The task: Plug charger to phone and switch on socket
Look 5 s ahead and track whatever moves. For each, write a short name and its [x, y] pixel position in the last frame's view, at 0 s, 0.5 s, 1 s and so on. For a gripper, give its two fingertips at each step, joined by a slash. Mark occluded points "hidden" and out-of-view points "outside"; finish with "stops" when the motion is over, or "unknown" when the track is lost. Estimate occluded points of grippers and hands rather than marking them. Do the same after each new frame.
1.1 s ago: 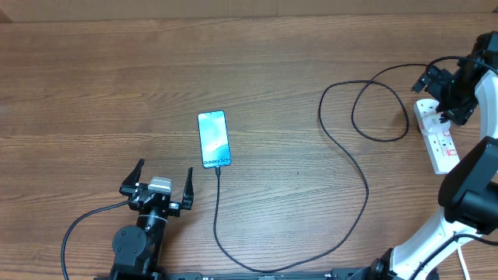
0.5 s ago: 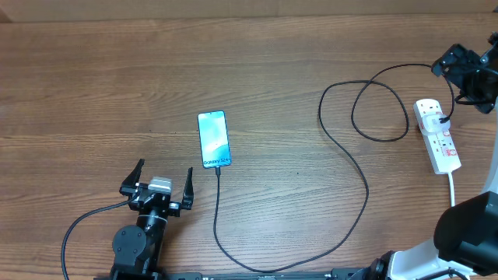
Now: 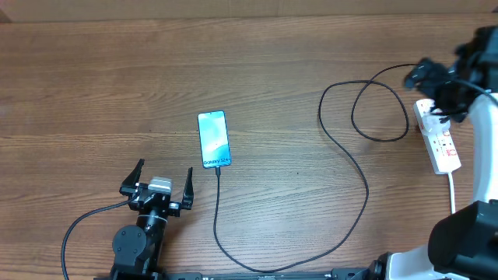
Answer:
robot's right gripper: [404, 82]/[438, 103] [357, 105]/[393, 119] [350, 145]/[385, 159] [348, 162]/[382, 176] [349, 148]/[382, 161] [346, 156]/[378, 168] [346, 153]/[378, 163] [345, 162]/[376, 170] [345, 169]/[376, 178] [345, 173]/[376, 181] [341, 172]/[374, 178]

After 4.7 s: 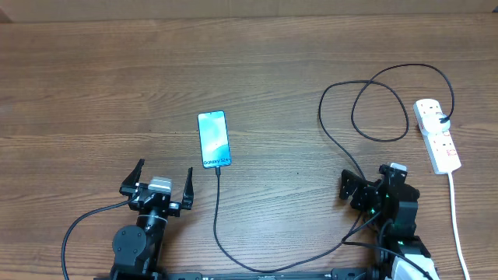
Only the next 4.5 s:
robot's right gripper: [345, 173]/[376, 181] [336, 175]/[369, 177] [336, 175]/[370, 176] [336, 171]/[370, 169] [337, 164]/[373, 158] [342, 161]/[380, 154] stops

